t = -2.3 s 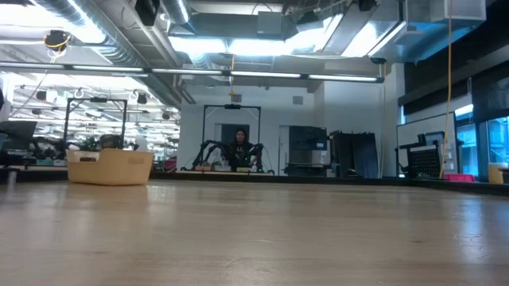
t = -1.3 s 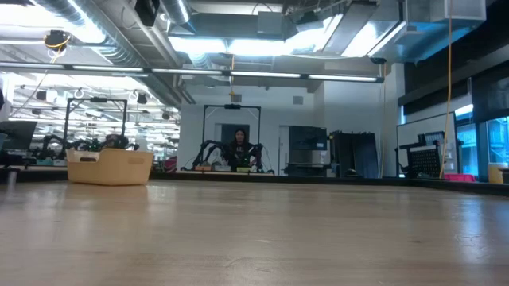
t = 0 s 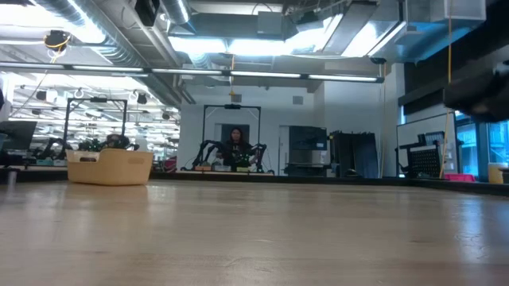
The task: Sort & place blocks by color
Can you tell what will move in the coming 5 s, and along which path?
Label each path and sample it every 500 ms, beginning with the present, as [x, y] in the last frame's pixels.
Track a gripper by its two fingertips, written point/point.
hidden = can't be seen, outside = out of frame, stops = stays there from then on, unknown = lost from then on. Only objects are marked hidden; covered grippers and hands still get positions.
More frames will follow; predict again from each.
red block: hidden hidden hidden [315, 42] [271, 7] [270, 5] [270, 3] stops
robot's right gripper: outside outside outside/[492, 183] [280, 21]/[280, 40] outside/[262, 7] outside/[262, 5] outside outside outside outside outside

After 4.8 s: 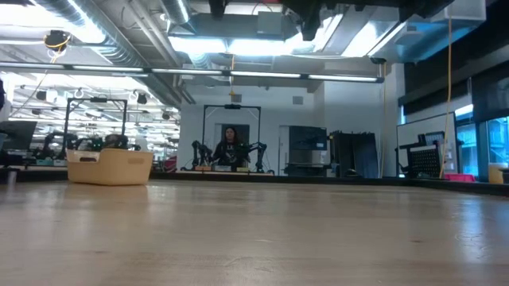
red block: [270, 1] [269, 1] [270, 2] hidden hidden hidden hidden hidden hidden [10, 4] hidden
robot's right gripper: outside outside outside outside/[299, 10] outside outside outside outside outside outside outside

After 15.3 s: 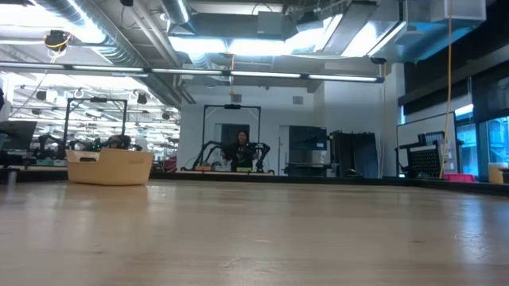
robot's left gripper: outside outside outside outside outside outside outside [132, 41]/[132, 41] [135, 55]/[135, 55] stops

